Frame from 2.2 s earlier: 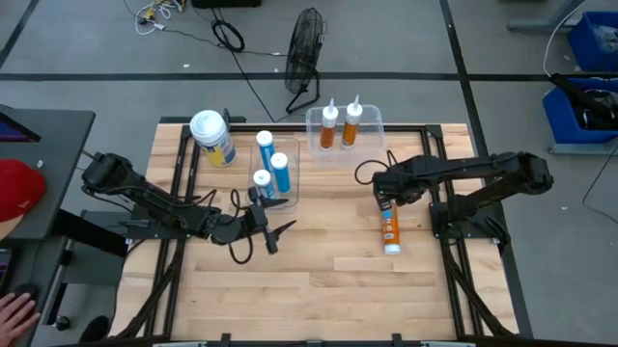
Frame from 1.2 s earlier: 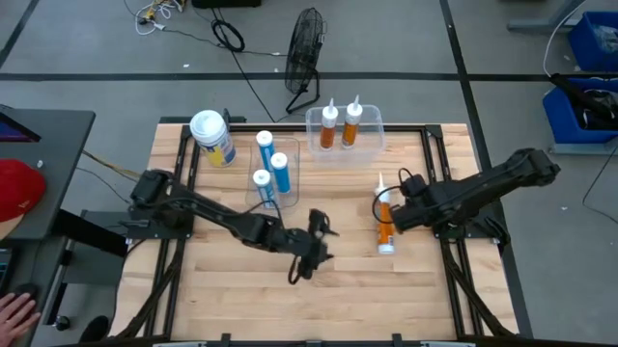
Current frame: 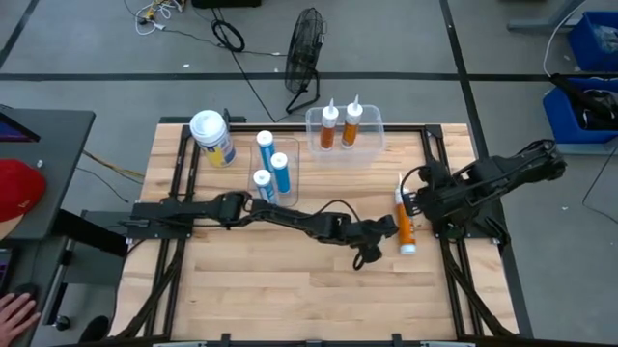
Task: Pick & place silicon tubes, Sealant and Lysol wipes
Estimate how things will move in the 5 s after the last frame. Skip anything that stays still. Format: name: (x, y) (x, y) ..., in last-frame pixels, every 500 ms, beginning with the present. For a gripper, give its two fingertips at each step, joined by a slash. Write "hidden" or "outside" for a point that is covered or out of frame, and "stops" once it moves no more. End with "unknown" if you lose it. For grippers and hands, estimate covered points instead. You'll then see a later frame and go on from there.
orange sealant tube with white nozzle: (405, 218) (416, 218) (422, 219) (422, 221) (415, 228) (391, 253) (380, 281) (379, 287) (368, 257) (362, 239) (345, 201)
robot's left gripper: (394, 229)/(380, 234) (372, 224)/(363, 232) (359, 222)/(354, 229) (354, 226)/(352, 229) (352, 226)/(351, 228) (357, 236)/(354, 241) (362, 258)/(347, 275) (359, 262)/(350, 272) (353, 235)/(344, 244) (348, 218)/(339, 226) (334, 183)/(323, 188)
robot's right gripper: (414, 199)/(414, 199) (420, 205)/(420, 205) (423, 188)/(423, 188) (430, 191)/(430, 191) (408, 200)/(408, 200) (396, 185)/(396, 185) (399, 182)/(399, 182) (399, 182)/(399, 182) (402, 180)/(402, 180) (399, 193)/(401, 192) (395, 196)/(401, 191)

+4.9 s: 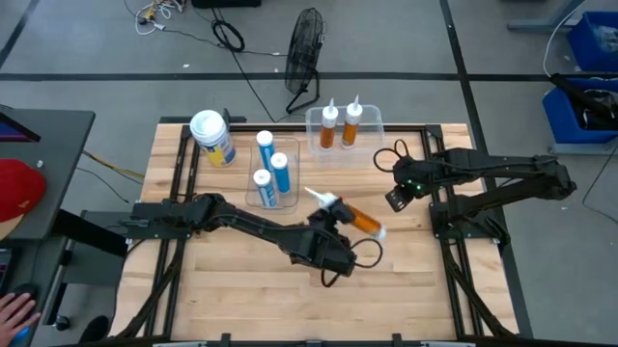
orange sealant tube with white nozzle: (351, 215) (323, 147) (314, 109) (343, 98) (339, 126) (329, 182) (322, 198) (304, 199) (292, 153) (303, 129) (327, 123)
robot's left gripper: (339, 195)/(328, 200) (311, 134)/(301, 141) (294, 98)/(285, 109) (318, 74)/(324, 89) (323, 118)/(327, 136) (310, 176)/(307, 193) (303, 184)/(298, 200) (289, 189)/(278, 197) (285, 138)/(273, 143) (294, 116)/(283, 124) (317, 105)/(305, 111)
robot's right gripper: (394, 196)/(400, 192) (397, 196)/(401, 192) (395, 197)/(399, 193) (394, 195)/(398, 191) (387, 198)/(391, 194) (386, 208)/(390, 203) stops

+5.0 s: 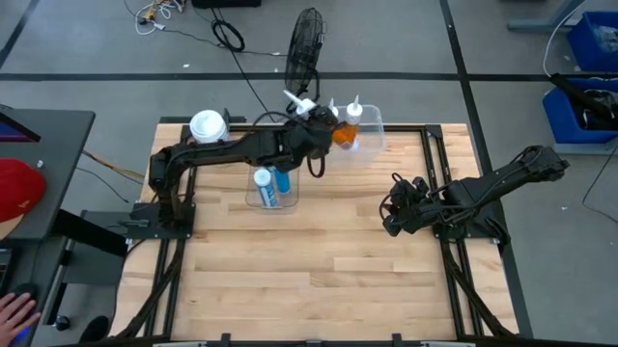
orange sealant tube with white nozzle: (327, 123) (338, 117) (339, 114) (340, 117) (341, 122) (341, 132) (340, 136) (341, 141) (343, 141) (346, 140) (349, 139)
orange sealant tube with white nozzle: (328, 126) (328, 126) hidden hidden hidden (333, 122) (333, 123) (336, 128) (343, 129) stops
orange sealant tube with white nozzle: (351, 124) (351, 124) (351, 124) (351, 124) (351, 124) (351, 124) (351, 126) (353, 133) (357, 141) stops
robot's left gripper: (317, 105)/(305, 111) (335, 97)/(322, 98) (341, 97)/(327, 96) (341, 102)/(328, 100) (343, 110)/(330, 107) (344, 120)/(332, 117) (342, 125)/(329, 121) (347, 134)/(334, 130) (349, 127)/(336, 124) (353, 119)/(340, 118) (353, 103)/(341, 104)

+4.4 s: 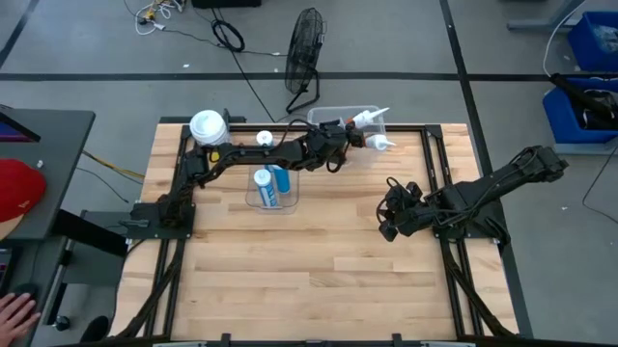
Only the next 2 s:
robot's left gripper: (353, 122)/(340, 121) (354, 105)/(341, 106) (347, 85)/(336, 88) (292, 59)/(300, 75) (308, 151)/(308, 153)
robot's right gripper: (377, 211)/(381, 206) (377, 211)/(381, 206) (377, 212)/(381, 207) (380, 210)/(383, 205) (395, 198)/(398, 193)

